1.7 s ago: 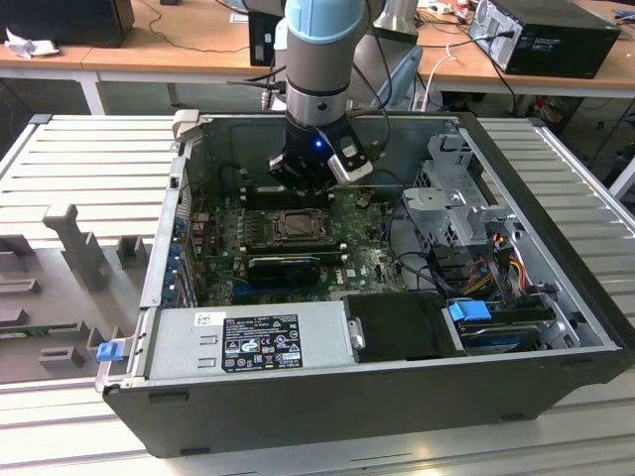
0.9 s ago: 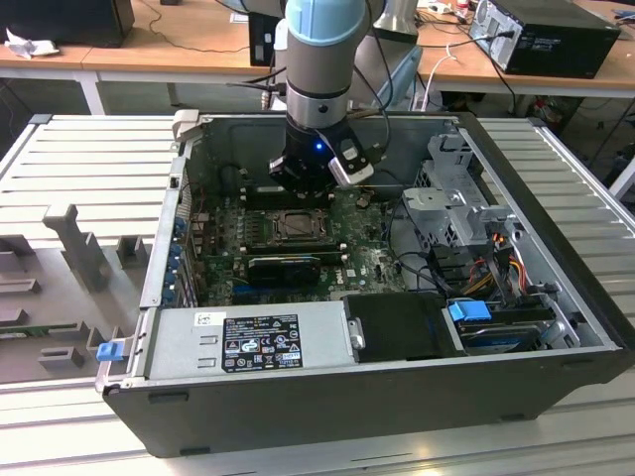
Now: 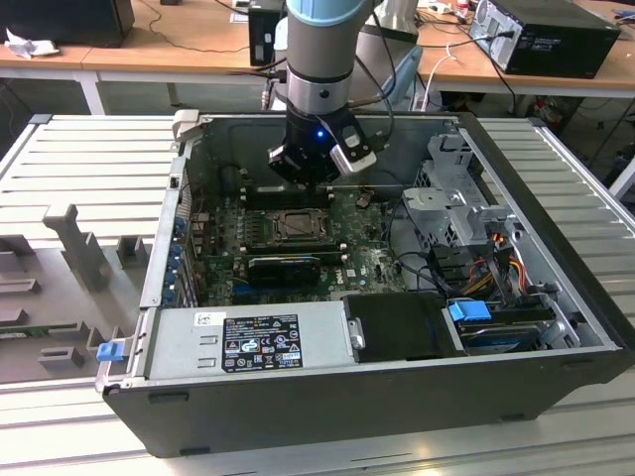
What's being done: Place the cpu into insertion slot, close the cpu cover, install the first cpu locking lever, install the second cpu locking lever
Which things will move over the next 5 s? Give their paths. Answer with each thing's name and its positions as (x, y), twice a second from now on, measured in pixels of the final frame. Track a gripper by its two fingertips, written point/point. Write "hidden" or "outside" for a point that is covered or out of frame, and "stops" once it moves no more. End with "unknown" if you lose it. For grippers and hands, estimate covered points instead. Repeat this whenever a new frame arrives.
gripper: (309, 201)/(308, 201) (309, 194)/(309, 194) (310, 187)/(310, 187) (310, 189)/(310, 189) (311, 191)/(310, 191) (311, 193)/(311, 193) (311, 195)/(311, 195) (311, 198)/(311, 198) (312, 201)/(311, 201) (311, 214)/(311, 214) (311, 216)/(311, 216)

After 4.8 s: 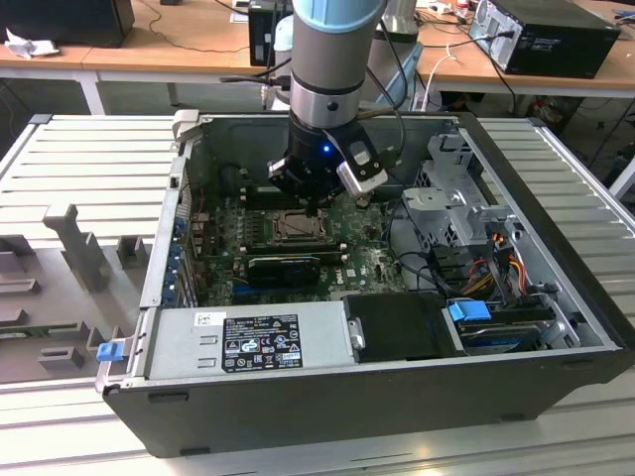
metal cpu locking lever: (299, 229) (299, 229) (299, 229) (299, 229) (299, 229) (299, 229) (299, 229) (298, 233) (297, 238) stops
gripper: (311, 215)/(311, 216) (312, 218)/(311, 218) (312, 220)/(312, 220) (312, 222)/(312, 223) (313, 225)/(312, 225) (310, 230)/(310, 230) (293, 232)/(292, 232) (288, 240)/(287, 240) (282, 246)/(282, 246) (276, 247)/(275, 247) (274, 248)/(273, 248)

